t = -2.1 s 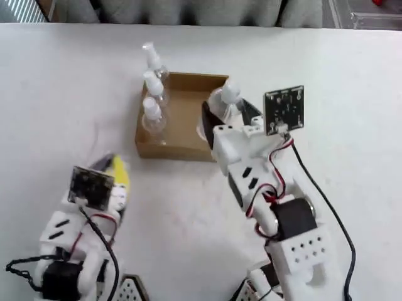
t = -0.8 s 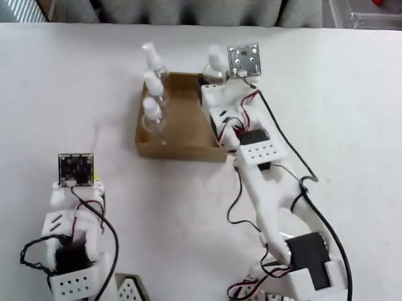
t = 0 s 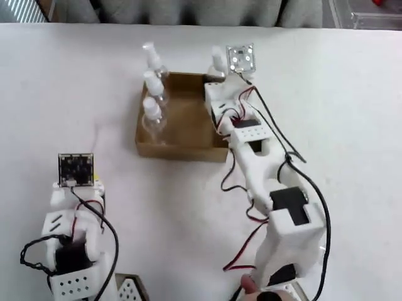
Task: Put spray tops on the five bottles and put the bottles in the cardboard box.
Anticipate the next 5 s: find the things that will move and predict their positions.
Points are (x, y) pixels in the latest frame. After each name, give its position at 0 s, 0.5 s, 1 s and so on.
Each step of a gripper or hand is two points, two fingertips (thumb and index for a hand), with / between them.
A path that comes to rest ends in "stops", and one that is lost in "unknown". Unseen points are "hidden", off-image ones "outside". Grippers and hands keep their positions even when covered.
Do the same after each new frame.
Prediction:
right gripper: (205, 77)/(231, 77) (205, 77)/(231, 77) (205, 76)/(232, 76) (206, 76)/(233, 75) (206, 75)/(235, 75) (203, 82)/(235, 76) (202, 82)/(236, 75) (205, 73)/(241, 71) (212, 68)/(252, 71) (254, 114)/(301, 115) (277, 178)/(310, 163)
human hand: (245, 278)/(259, 292) (232, 289)/(250, 293) (234, 286)/(249, 291) (236, 283)/(248, 289) (238, 280)/(247, 287) (219, 294)/(232, 299) (221, 294)/(234, 297) outside outside outside outside

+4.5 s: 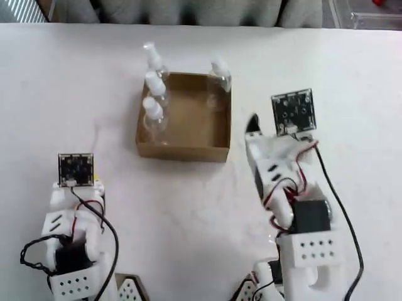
clear uncapped bottle: (294, 245) (294, 245) (294, 245) (294, 244) (294, 241) (299, 226) (304, 212) (306, 204) hidden hidden hidden
right gripper: (254, 114)/(301, 115) (277, 178)/(310, 163) (296, 235)/(316, 207) (299, 256)/(313, 231) (294, 253)/(306, 231) (294, 237)/(308, 216) (296, 221)/(312, 202) (300, 203)/(317, 185) (304, 181)/(321, 163) (307, 165)/(321, 147) (308, 162)/(322, 146)

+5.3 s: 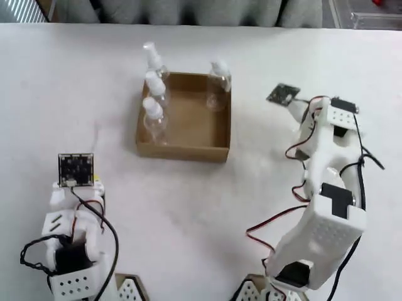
clear uncapped bottle: (328, 164) (336, 168) (345, 172) (352, 176) hidden hidden hidden hidden hidden hidden hidden
right gripper: (310, 161)/(330, 148) (320, 169)/(342, 161) (330, 177)/(354, 173) (341, 185)/(365, 185) (352, 194)/(377, 195) (364, 202)/(388, 205) (374, 203)/(397, 209) (377, 204)/(400, 211) (379, 205)/(401, 211) (376, 205)/(399, 211) (365, 202)/(389, 208)

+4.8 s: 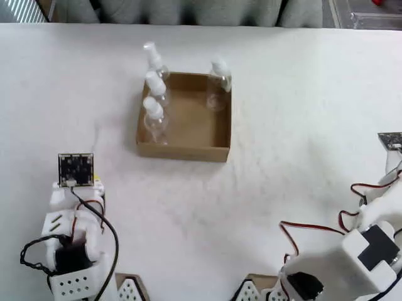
left gripper: (93, 172)/(87, 172) (93, 172)/(88, 172) (94, 172)/(88, 172) (93, 172)/(87, 172) (77, 168)/(71, 168) (80, 160)/(64, 157) (93, 153)/(67, 150) (97, 154)/(71, 152) (88, 166)/(71, 162) (82, 168)/(67, 169) (81, 172)/(66, 173)
right gripper: (374, 204)/(397, 210) (352, 200)/(376, 205) (330, 196)/(356, 200) (302, 195)/(329, 198) (295, 195)/(322, 200) stops

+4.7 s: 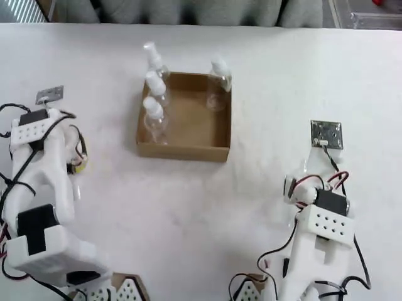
white spray top with tube: (73, 178) (73, 178) (72, 179) (72, 179) hidden hidden hidden hidden hidden (92, 142) (98, 147)
left gripper: (80, 168)/(65, 172) (81, 174)/(66, 173) (81, 180)/(67, 175) (82, 184)/(69, 175) (82, 182)/(72, 170) (82, 181)/(75, 165) (81, 182)/(76, 166) (79, 186)/(74, 170) (83, 184)/(79, 171) (92, 170)/(88, 160) (102, 158)/(89, 145)

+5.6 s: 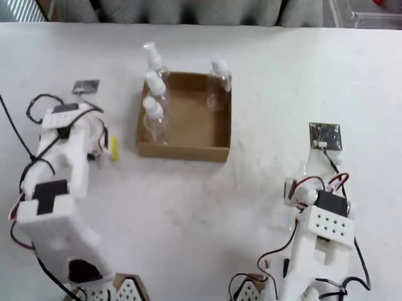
white spray top with tube: (96, 148) (91, 150) hidden hidden (79, 187) (79, 187) hidden hidden hidden hidden hidden
left gripper: (115, 152)/(90, 152) (106, 154)/(88, 145) (82, 169)/(70, 151) (71, 172)/(59, 151) (69, 166)/(54, 149) (74, 177)/(58, 169) (110, 196)/(94, 194) (102, 190)/(89, 191) (76, 174)/(67, 177) (62, 151)/(55, 155) (55, 141)/(48, 145)

